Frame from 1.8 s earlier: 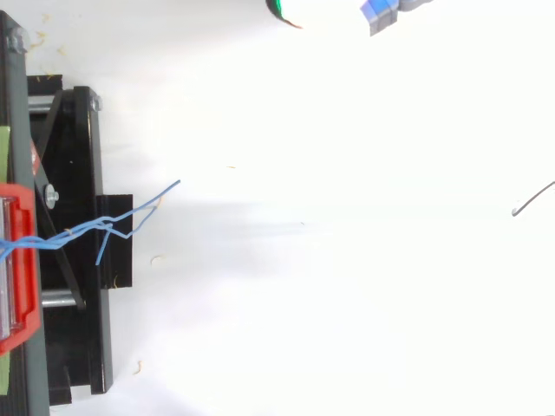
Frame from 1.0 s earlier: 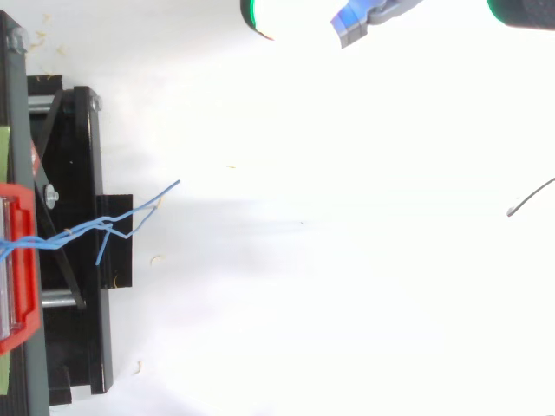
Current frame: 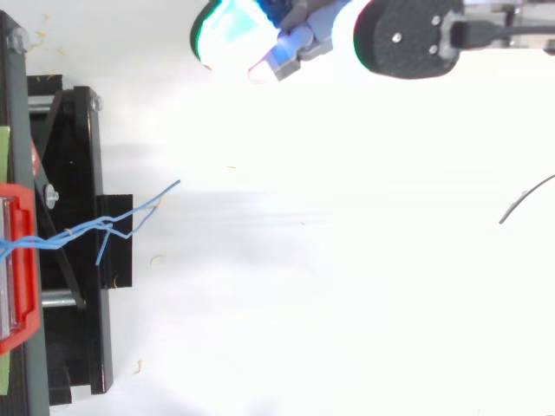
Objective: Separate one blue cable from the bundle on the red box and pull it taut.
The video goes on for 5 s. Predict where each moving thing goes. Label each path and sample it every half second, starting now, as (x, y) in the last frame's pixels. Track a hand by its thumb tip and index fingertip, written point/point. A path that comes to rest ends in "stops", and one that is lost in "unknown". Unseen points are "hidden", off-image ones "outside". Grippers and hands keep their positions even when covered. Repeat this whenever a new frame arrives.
blue cable: (87, 228) (87, 228) (87, 228) (87, 228) (87, 228) (80, 246) (76, 257) stops
blue cable: (92, 224) (92, 224) (92, 224) (92, 224) (92, 224) (93, 242) (96, 254) (101, 257) (108, 262) stops
blue cable: (75, 233) (75, 233) (75, 233) (75, 233) (75, 233) (79, 249) (84, 258) (88, 261) (96, 265) stops
five-fingered robot hand: (342, 36)/(217, 57) (270, 83)/(169, 95) (199, 130)/(121, 132) (156, 166)/(89, 163) (130, 194)/(68, 190) (134, 253)/(71, 237) (132, 285)/(68, 262) (128, 300)/(69, 274) (130, 316)/(79, 286) (134, 328)/(95, 296) (132, 316)/(106, 300)

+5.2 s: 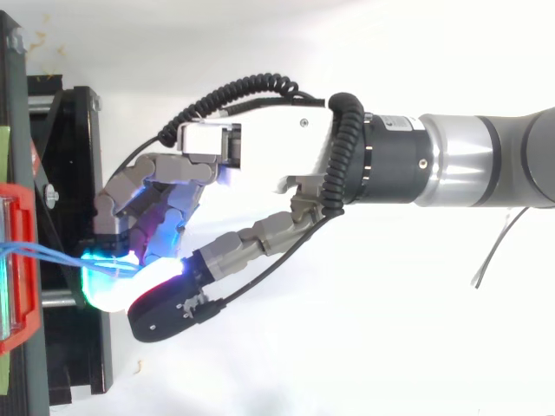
blue cable: (76, 262) (78, 258) (80, 248) (80, 241) (83, 240) (83, 241) (82, 247) (80, 254) (78, 261) (83, 267) (88, 272)
blue cable: (109, 264) (114, 255) (118, 238) (120, 228) (130, 226) (129, 226) (126, 228) (123, 230) (120, 232) (121, 229) (122, 226)
blue cable: (99, 268) (101, 263) (102, 249) (104, 240) (108, 238) (108, 238) (106, 240) (104, 242) (102, 245) (104, 242) (106, 239)
five-fingered robot hand: (130, 307)/(109, 300) (134, 308)/(114, 291) (139, 293)/(115, 278) (129, 279)/(115, 271) (147, 287)/(119, 271) (145, 283)/(124, 272) (143, 280)/(124, 270) (142, 278)/(123, 267) (140, 275)/(121, 264) (149, 269)/(131, 259) (158, 264)/(140, 253)

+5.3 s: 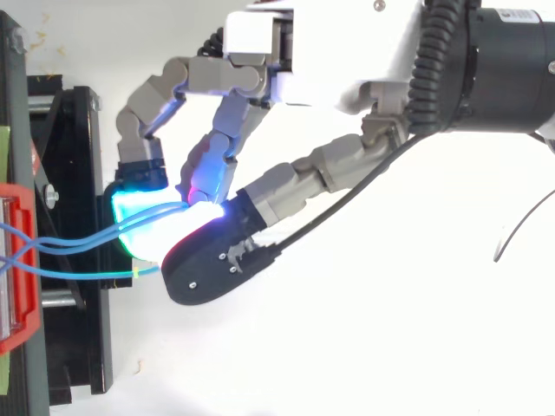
blue cable: (91, 276) (94, 266) (98, 256) (100, 249) (101, 247) (102, 244) (106, 240) (102, 244) (98, 247) (97, 241) (95, 239)
blue cable: (123, 224) (124, 205) (124, 185) (126, 174) (126, 169) (126, 163) (128, 157) (111, 166) (100, 172) (99, 174) (95, 181)
blue cable: (108, 237) (107, 220) (106, 202) (107, 192) (105, 187) (105, 182) (105, 178) (93, 183) (86, 188) (86, 191) (84, 195)
five-fingered robot hand: (164, 261)/(146, 250) (166, 243)/(148, 229) (169, 224)/(150, 208) (166, 207)/(152, 197) (152, 182)/(152, 193) (154, 176)/(153, 187) (182, 195)/(157, 181) (191, 183)/(161, 172) (188, 168)/(162, 166) (187, 165)/(161, 165) (185, 163)/(161, 165)

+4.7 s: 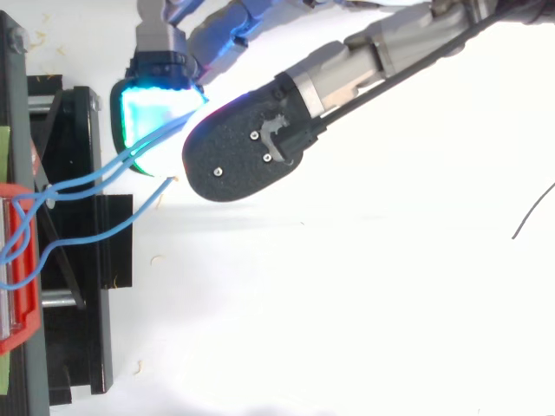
blue cable: (95, 238) (95, 240) (97, 244) (98, 239) (100, 235) (100, 226) (97, 209) (95, 193) (91, 234) (82, 262) (83, 266)
blue cable: (97, 175) (94, 185) (91, 178) (89, 174) (86, 171) (78, 163) (62, 147) (45, 132) (38, 127) (58, 118) (74, 112)
blue cable: (85, 193) (83, 196) (85, 196) (84, 192) (84, 188) (79, 180) (69, 168) (60, 155) (55, 150) (60, 153) (67, 152)
five-fingered robot hand: (186, 164)/(160, 165) (185, 162)/(162, 166) (190, 168)/(163, 167) (184, 150)/(166, 160) (178, 131)/(170, 153) (172, 110)/(167, 137) (165, 84)/(155, 110) (158, 59)/(143, 82) (155, 55)/(133, 75) (152, 49)/(137, 81) (150, 42)/(144, 84)

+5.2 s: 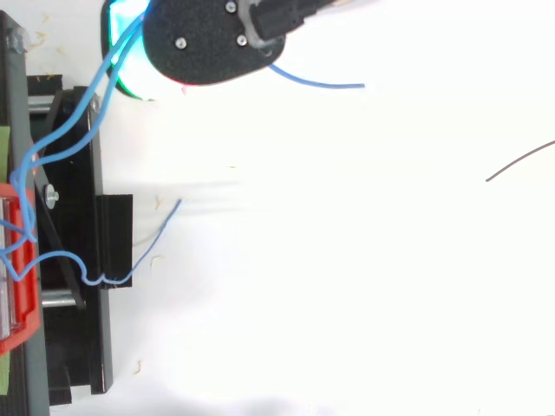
blue cable: (87, 277) (78, 251) (84, 273) (81, 262) (82, 267) stops
blue cable: (76, 114) (82, 118) (84, 114) (73, 104) (25, 104) (31, 105) (37, 107) (40, 108) (39, 91) (40, 98) (37, 91)
blue cable: (69, 152) (76, 153) (76, 151) (62, 134) (13, 100) (18, 107) (24, 115) (26, 118) (20, 105) (21, 108) (21, 110)
five-fingered robot hand: (150, 46)/(146, 87) (152, 36)/(155, 93) (169, 80)/(159, 89) (142, 29)/(148, 55) (99, 2)/(99, 4) (92, 15)/(97, 23) (85, 27)/(95, 44) (80, 27)/(98, 58) (98, 16)/(103, 34) (102, 47)/(100, 52) (119, 57)/(110, 62)

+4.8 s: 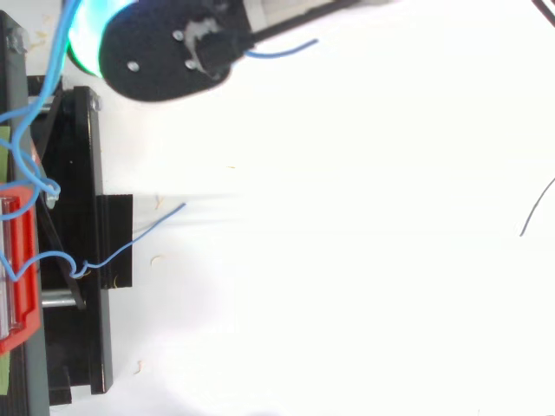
blue cable: (39, 102) (39, 91) (56, 106) (84, 121) (96, 128) (92, 126) (85, 121) (71, 108) (77, 117) (84, 121) (106, 128)
blue cable: (21, 111) (21, 111) (20, 108) (21, 99) (25, 99) (25, 104) (24, 106) (18, 98) (20, 99) (23, 109) (23, 107)
five-fingered robot hand: (105, 59)/(99, 64) (133, 55)/(125, 63) (144, 59)/(132, 67) (151, 64)/(130, 68) (158, 65)/(138, 72) (153, 63)/(138, 78) (148, 59)/(134, 79) (143, 41)/(125, 61) (138, 14)/(134, 66) (130, 14)/(150, 66) (135, 33)/(153, 61)

